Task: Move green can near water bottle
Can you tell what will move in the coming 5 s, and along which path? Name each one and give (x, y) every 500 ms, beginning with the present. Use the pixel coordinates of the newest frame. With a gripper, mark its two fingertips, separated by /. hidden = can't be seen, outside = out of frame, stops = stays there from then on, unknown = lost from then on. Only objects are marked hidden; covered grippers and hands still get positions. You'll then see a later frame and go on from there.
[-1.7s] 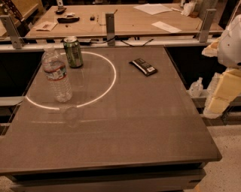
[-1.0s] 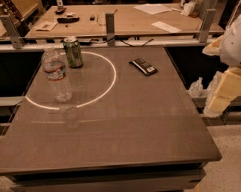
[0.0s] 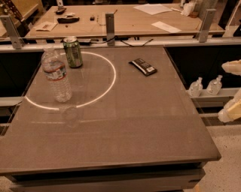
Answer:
robot gripper: (221, 119)/(223, 66) (216, 113)/(215, 67) (210, 107)/(207, 67) (203, 107)/(204, 68) (185, 105)/(197, 71) (167, 94)/(184, 63) (149, 84)/(170, 55) (127, 73)/(151, 46) (117, 68)/(140, 42) (112, 67)/(136, 39) (100, 64)/(122, 37)

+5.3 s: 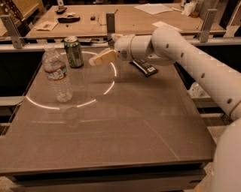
green soda can: (73, 52) (73, 52) (73, 52) (73, 52) (73, 52) (74, 52) (76, 51) (84, 52) (87, 57) (88, 63) (87, 65)
robot gripper: (90, 62)/(113, 36) (78, 60)/(101, 36) (67, 60)/(89, 37) (61, 60)/(82, 37) (57, 59)/(76, 39) (61, 55)/(76, 39) (64, 50)/(75, 38) (72, 52)/(82, 38) (76, 56)/(85, 42) (77, 62)/(85, 48) (76, 65)/(83, 50)

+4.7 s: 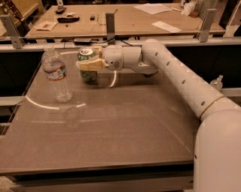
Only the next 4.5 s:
green soda can: (87, 64) (86, 65) (82, 68) (77, 72) (74, 79) (74, 83) (74, 87) (73, 90) stops
clear plastic water bottle: (57, 75) (57, 75) (57, 75) (56, 75) (52, 77) (51, 78) (49, 79) stops
robot gripper: (77, 64)/(84, 49) (76, 65)/(83, 50) (71, 68)/(78, 52) (66, 73)/(73, 56) (62, 81)/(69, 62) (62, 85)/(68, 66) (61, 90)/(68, 70) (63, 94)/(69, 72) (70, 100)/(72, 71) (75, 104)/(75, 71)

